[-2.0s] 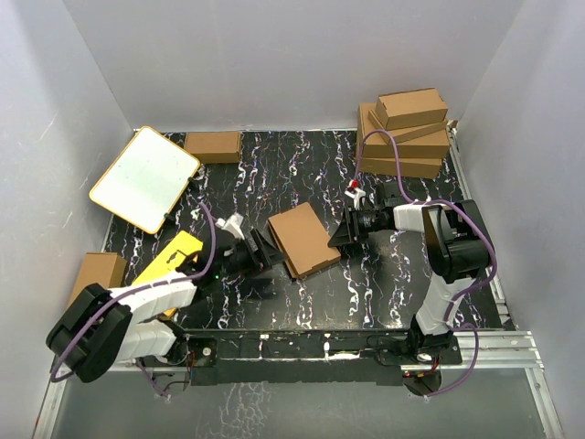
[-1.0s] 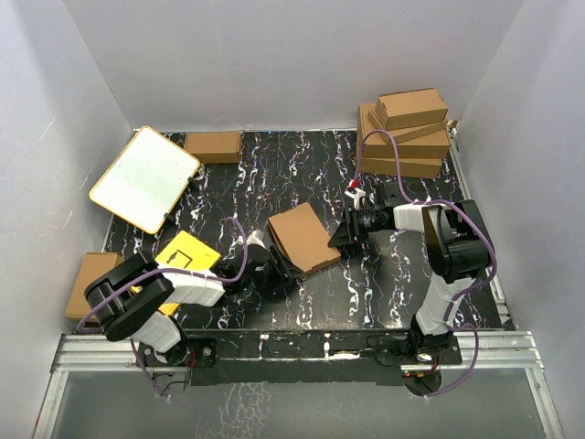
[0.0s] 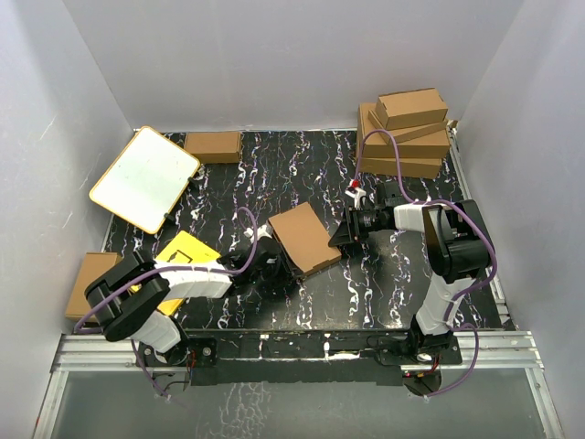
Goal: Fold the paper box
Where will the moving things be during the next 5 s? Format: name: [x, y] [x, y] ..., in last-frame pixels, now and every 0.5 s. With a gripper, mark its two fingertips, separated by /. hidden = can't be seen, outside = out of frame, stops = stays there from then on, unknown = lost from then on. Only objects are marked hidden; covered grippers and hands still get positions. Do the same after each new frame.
flat brown cardboard box: [304, 241] [304, 241] [304, 241] [304, 241] [304, 241] [304, 241] [306, 243] [304, 242] [303, 241] [295, 241] [291, 242]
robot's left gripper: [297, 275]/[303, 272] [296, 275]/[302, 272] [297, 274]/[301, 273] [295, 275]/[302, 272] [274, 259]/[277, 259] [272, 270]/[273, 270] [301, 273]/[303, 273] [281, 268]/[285, 267] [254, 244]/[256, 243] [260, 225]/[261, 225] [250, 232]/[253, 231]
robot's right gripper: [329, 244]/[333, 243] [329, 244]/[333, 243] [329, 244]/[333, 243] [329, 244]/[333, 243] [331, 241]/[338, 239] [338, 231]/[339, 229] [333, 242]/[334, 240] [335, 238]/[337, 235] [321, 217]/[323, 214] [305, 216]/[307, 213] [321, 223]/[324, 218]

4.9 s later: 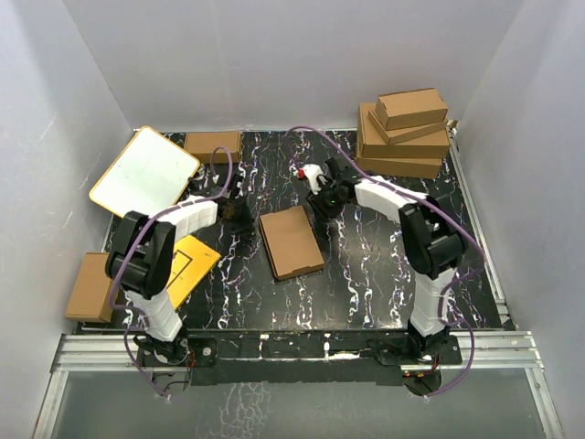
robot's left gripper: [252, 230]/[254, 229] [257, 269]/[259, 269] [265, 280]/[266, 279] [276, 272]/[277, 271] [265, 265]/[270, 264] [257, 239]/[259, 238] [267, 231]/[270, 230] [248, 234]/[264, 229] [255, 248]/[274, 240] [260, 254]/[277, 244] [268, 254]/[283, 241]
robot's right gripper: [317, 221]/[321, 216] [335, 252]/[339, 247] [327, 257]/[330, 253] [324, 260]/[326, 256] [333, 251]/[337, 246] [317, 218]/[320, 213] [315, 223]/[320, 218] [332, 215]/[346, 202] [321, 233]/[329, 231] [317, 238]/[322, 239] [322, 239]/[323, 239]

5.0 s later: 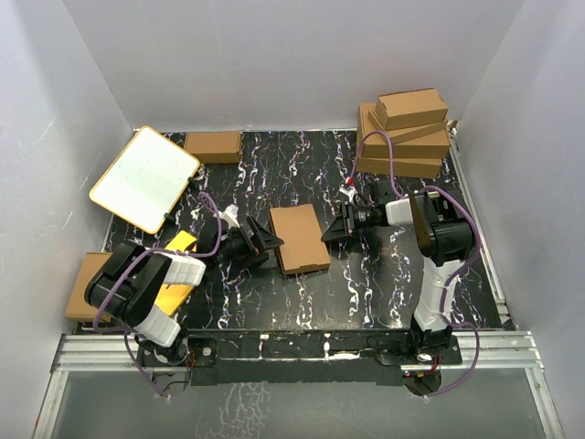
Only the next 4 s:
flat brown cardboard box: [300, 239] [295, 233] [282, 219] [249, 210] [215, 202] [220, 206] stops
robot's left gripper: [269, 254]/[283, 241] [283, 251]/[291, 242] [276, 239]/[283, 234] [243, 195]/[253, 196] [213, 193]/[225, 200] [226, 198]/[257, 208] [215, 169]/[241, 164] [183, 111]/[213, 109] [179, 120]/[211, 116]
robot's right gripper: [322, 239]/[323, 239] [323, 239]/[324, 239] [335, 226]/[340, 227] [356, 210]/[362, 208] [356, 212]/[362, 210] [358, 217]/[365, 214] [382, 173]/[406, 150] [404, 118]/[441, 94] [419, 104]/[459, 88]

